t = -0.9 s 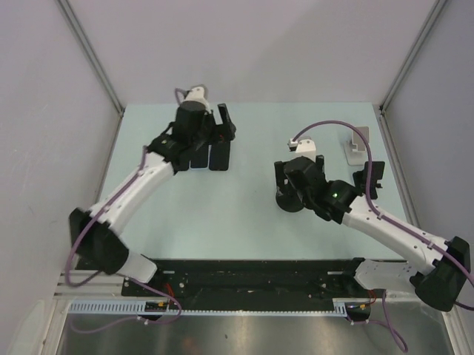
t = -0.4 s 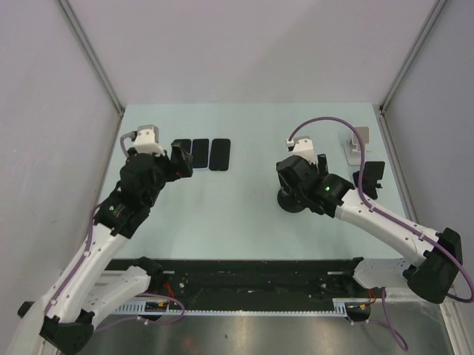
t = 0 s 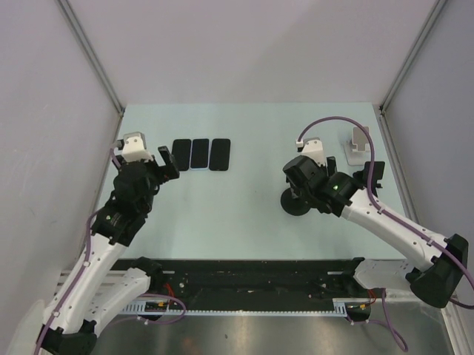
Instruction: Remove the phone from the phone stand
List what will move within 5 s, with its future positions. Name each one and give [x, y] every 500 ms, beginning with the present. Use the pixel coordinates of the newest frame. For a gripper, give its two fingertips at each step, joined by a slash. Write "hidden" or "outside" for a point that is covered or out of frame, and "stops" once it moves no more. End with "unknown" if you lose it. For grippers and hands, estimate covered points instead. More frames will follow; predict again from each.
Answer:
black round-base phone stand: [298, 195] [302, 197] [305, 194] [308, 169] [325, 125] [346, 118] [350, 119] stops
robot's left gripper: [142, 162]/[171, 156] [139, 164]/[168, 158] [137, 164]/[167, 158] [138, 164]/[168, 158] [142, 166]/[171, 161] [142, 166]/[171, 161] [142, 164]/[171, 159] [141, 164]/[170, 159] [141, 165]/[170, 160] [133, 164]/[163, 157] [86, 174]/[115, 160]
robot's right gripper: [303, 184]/[328, 180] [310, 187]/[324, 186] [321, 185]/[321, 185] [330, 160]/[330, 160] [349, 113]/[349, 113] [368, 105]/[368, 105] [371, 108]/[371, 108] [372, 108]/[373, 108] [364, 102]/[385, 99] [380, 82]/[413, 80] [395, 110]/[434, 118]

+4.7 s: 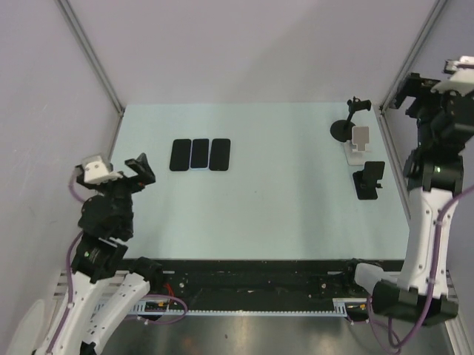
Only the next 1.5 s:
robot's left gripper: [112, 163]/[143, 153] [97, 186]/[125, 173] [109, 190]/[136, 179] [109, 190]/[136, 179]
robot's right gripper: [403, 81]/[442, 86] [384, 134]/[421, 143] [389, 180]/[423, 192] [384, 182]/[417, 194]

